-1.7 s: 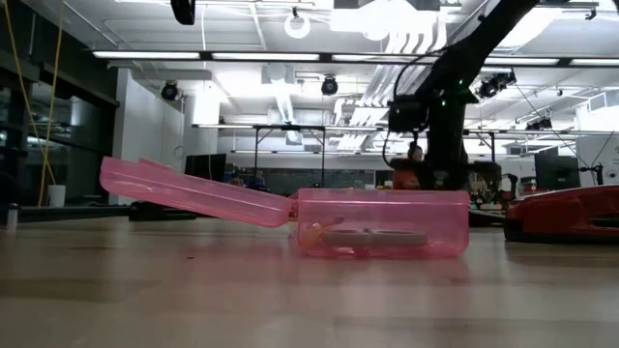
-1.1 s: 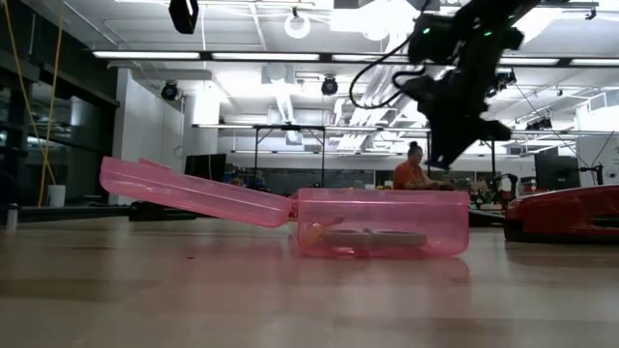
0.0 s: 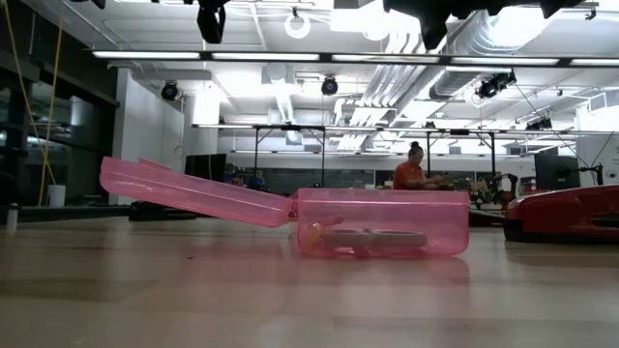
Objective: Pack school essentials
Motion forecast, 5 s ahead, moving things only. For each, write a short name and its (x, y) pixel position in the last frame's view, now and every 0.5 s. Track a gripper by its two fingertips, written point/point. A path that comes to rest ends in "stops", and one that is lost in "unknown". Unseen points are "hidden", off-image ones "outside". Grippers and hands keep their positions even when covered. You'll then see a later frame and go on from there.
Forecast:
dark blue pen: (386, 3) (377, 8) (363, 40) (351, 159) (345, 210) (339, 218) hidden hidden hidden hidden hidden
robot's right gripper: outside/(386, 2) outside/(386, 2) (365, 41)/(363, 49) (350, 159)/(349, 163) (340, 201)/(340, 202) (343, 201)/(340, 203) (380, 133)/(371, 142) (378, 12)/(375, 33) outside/(379, 12) (375, 37)/(382, 53) (402, 167)/(417, 170)

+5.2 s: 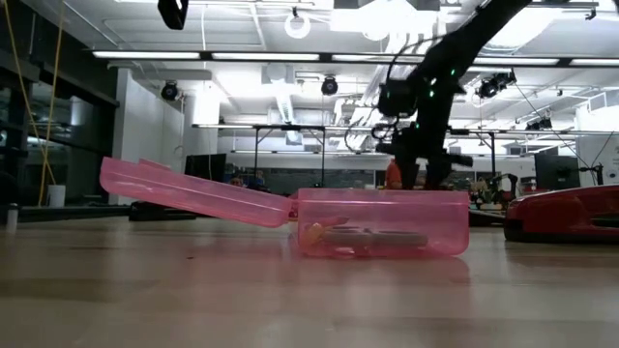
robot's right gripper: (407, 196)/(423, 198) (410, 217)/(425, 218) (416, 223)/(424, 224) (419, 223)/(422, 223) (399, 165)/(399, 165) (393, 42)/(393, 42) (387, 6)/(387, 6) (366, 118)/(366, 118) (338, 205)/(338, 205) (344, 190)/(343, 197) (404, 113)/(401, 127)

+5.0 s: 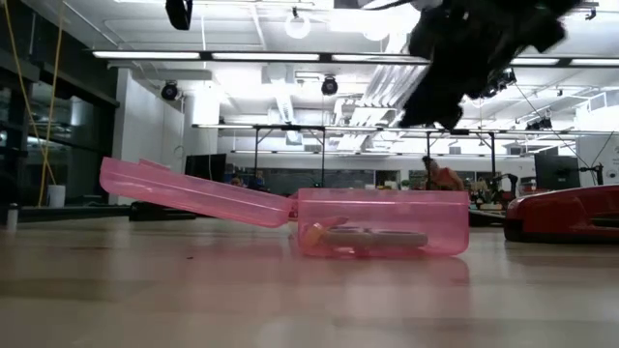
robot's right gripper: (404, 113)/(401, 127) (408, 4)/(402, 23) (408, 3)/(403, 23) (421, 15)/(414, 37) outside outside outside outside outside outside (445, 46)/(445, 46)

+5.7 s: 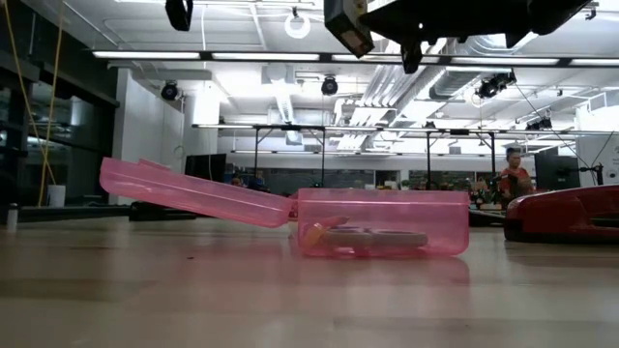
translucent pink pencil box: (306, 212) (306, 212) (315, 212) (328, 212) (351, 214) (364, 215) (366, 215) (367, 215) stops
yellow crayon box: (347, 19) (346, 55) (352, 109) (360, 168) (385, 194) (401, 197) (407, 202) (413, 206) (418, 210) (421, 217) (423, 221)
robot's right gripper: (361, 21)/(361, 21) (361, 43)/(361, 43) (364, 140)/(364, 140) (359, 167)/(359, 167) (381, 176)/(381, 176) (394, 176)/(393, 176) (423, 157)/(418, 169) (415, 143)/(414, 144) (359, 161)/(359, 161) (384, 200)/(384, 200) (356, 104)/(356, 104)

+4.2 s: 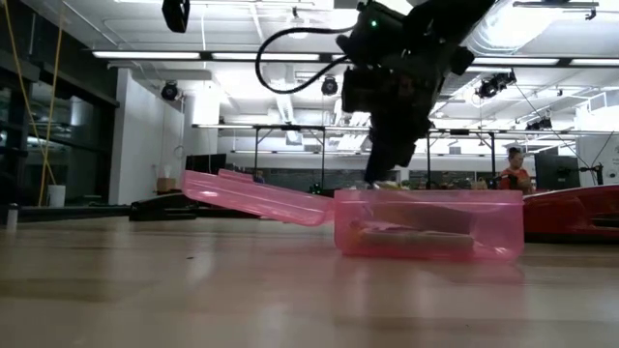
robot's right gripper: (369, 179)/(369, 179) (373, 180)/(373, 180) (367, 61)/(367, 61) outside outside (362, 74)/(362, 74) (336, 155)/(340, 158) (332, 200)/(336, 203) (339, 217)/(341, 217) (338, 219)/(338, 219) (341, 203)/(341, 203)

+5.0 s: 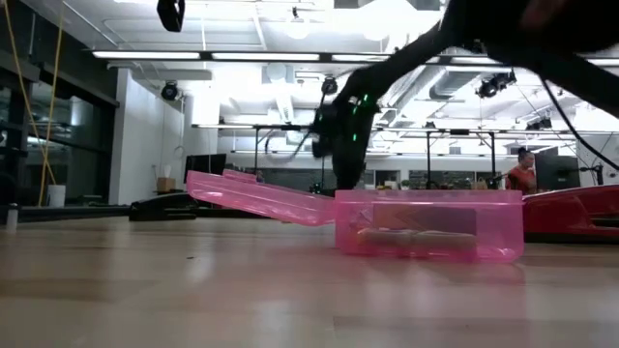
red-orange pencil: hidden (326, 144) (356, 71) (380, 21) (383, 14) (378, 51) (389, 127) (374, 171) (372, 186) (373, 192) (366, 212)
robot's right gripper: (341, 203)/(341, 203) (345, 154)/(345, 154) (372, 87)/(372, 87) (391, 31)/(391, 31) (392, 28)/(392, 28) (403, 56)/(403, 56) (404, 94)/(404, 94) (378, 152)/(378, 152) (374, 172)/(374, 172) (377, 181)/(377, 181) (360, 160)/(377, 183)

